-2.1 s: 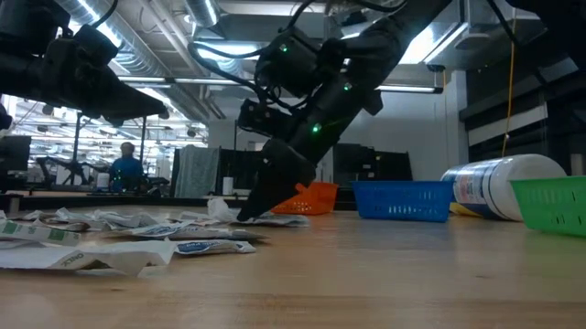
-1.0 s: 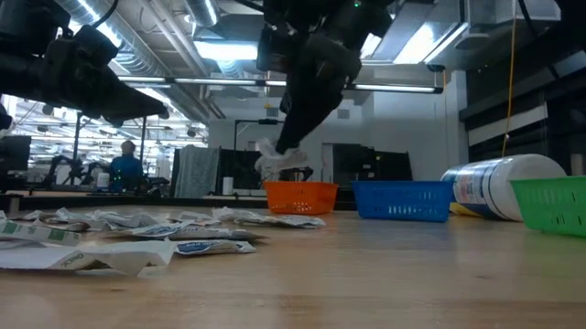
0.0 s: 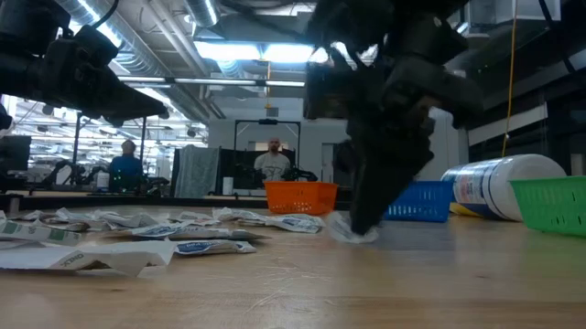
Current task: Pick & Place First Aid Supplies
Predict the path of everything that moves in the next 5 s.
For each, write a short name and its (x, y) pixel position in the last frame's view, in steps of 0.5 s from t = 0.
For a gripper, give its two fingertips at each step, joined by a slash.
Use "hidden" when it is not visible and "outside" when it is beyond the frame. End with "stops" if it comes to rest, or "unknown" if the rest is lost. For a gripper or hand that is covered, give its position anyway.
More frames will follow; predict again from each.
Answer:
small crumpled white packet: (351, 228) (375, 190) (485, 123) (572, 124) hidden hidden hidden hidden hidden hidden hidden
robot's right gripper: (348, 238)/(346, 238) (373, 193)/(372, 194) (494, 132)/(493, 133) outside outside outside (407, 117)/(422, 133) (306, 131)/(318, 150) (273, 114)/(282, 131) (238, 107)/(250, 123) (224, 87)/(237, 107)

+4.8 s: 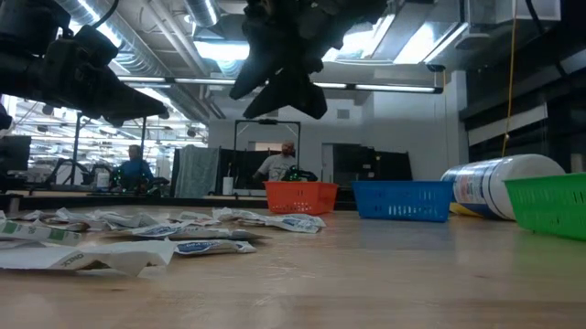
robot's right gripper: (231, 96)/(244, 114) (220, 85)/(231, 103) (218, 81)/(229, 100) (218, 82)/(228, 99) (243, 108)/(252, 122) (318, 146)/(322, 156) (324, 145)/(326, 154) (288, 183)/(287, 181) (282, 202)/(282, 195) (270, 229)/(270, 220) (276, 229)/(276, 229)

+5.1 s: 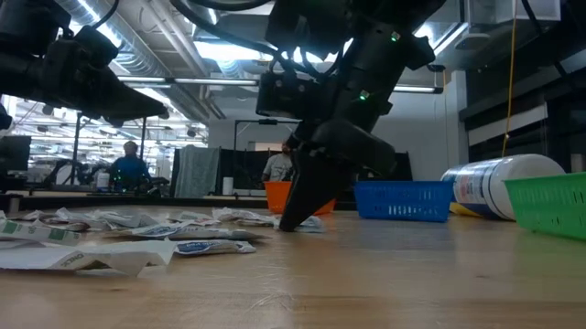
white packet with blue print: (299, 224) (327, 164) (369, 148) (412, 131) (454, 114) (550, 145) (568, 153) (567, 154) (567, 154) (568, 154) hidden
robot's right gripper: (277, 230)/(277, 229) (312, 153)/(312, 153) (357, 94)/(357, 94) (388, 96)/(388, 96) (442, 118)/(442, 119) (553, 154)/(553, 154) (555, 155)/(555, 156) (553, 154)/(553, 155) (555, 154)/(556, 155) (551, 152)/(551, 154) (511, 137)/(510, 151)

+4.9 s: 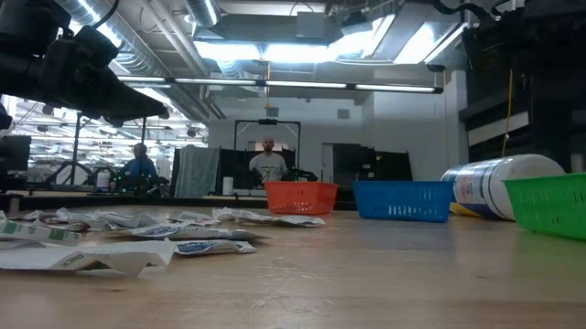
large flat white packet: (272, 219) (272, 219) (272, 219) (272, 219) (272, 219) (272, 219) (272, 219) (270, 219) (271, 219) (276, 222) (284, 227)
robot's right gripper: (538, 144)/(534, 155) (401, 86)/(398, 108) (345, 157)/(346, 158) (324, 181)/(328, 180) (319, 175)/(313, 162) (307, 209)/(302, 191) (311, 231)/(301, 213) (302, 243)/(294, 228) (303, 240)/(302, 239) (331, 238)/(331, 238) (336, 221)/(335, 221)

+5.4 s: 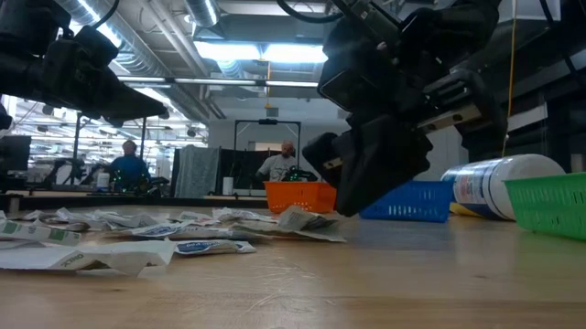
white packet with dark label: (304, 220) (299, 214) (297, 211) (302, 221) (307, 231) (309, 237) (309, 237) (302, 237) (292, 237) (288, 234) (299, 229)
large flat white packet: (289, 231) (289, 232) (290, 234) (291, 237) (292, 239) (293, 241) (293, 241) (287, 242) stops
robot's right gripper: (332, 216)/(330, 216) (329, 213)/(327, 213) (305, 189)/(304, 189) (284, 147)/(283, 149) (283, 179)/(282, 180) (298, 201)/(294, 202) (333, 233)/(311, 224) (327, 248)/(309, 237) (301, 206)/(285, 201) (306, 254)/(290, 245) (304, 253)/(303, 253)

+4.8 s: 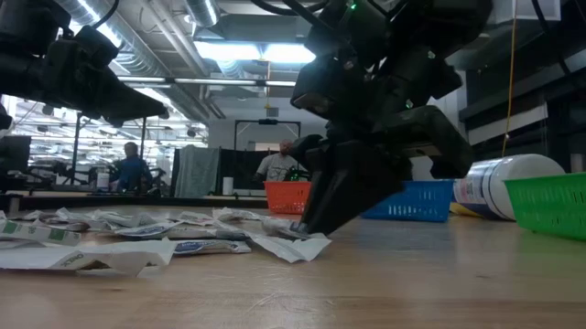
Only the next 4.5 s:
white packet with dark label: (289, 229) (309, 228) (287, 180) (276, 148) (291, 152) (297, 154) hidden hidden hidden hidden
robot's right gripper: (305, 254)/(299, 250) (312, 239)/(308, 237) (296, 174)/(295, 174) (282, 155)/(283, 155) (307, 158)/(308, 158) (308, 159)/(311, 160) (302, 158)/(307, 161) (282, 147)/(285, 150) (291, 155)/(284, 159) (322, 195)/(304, 191)

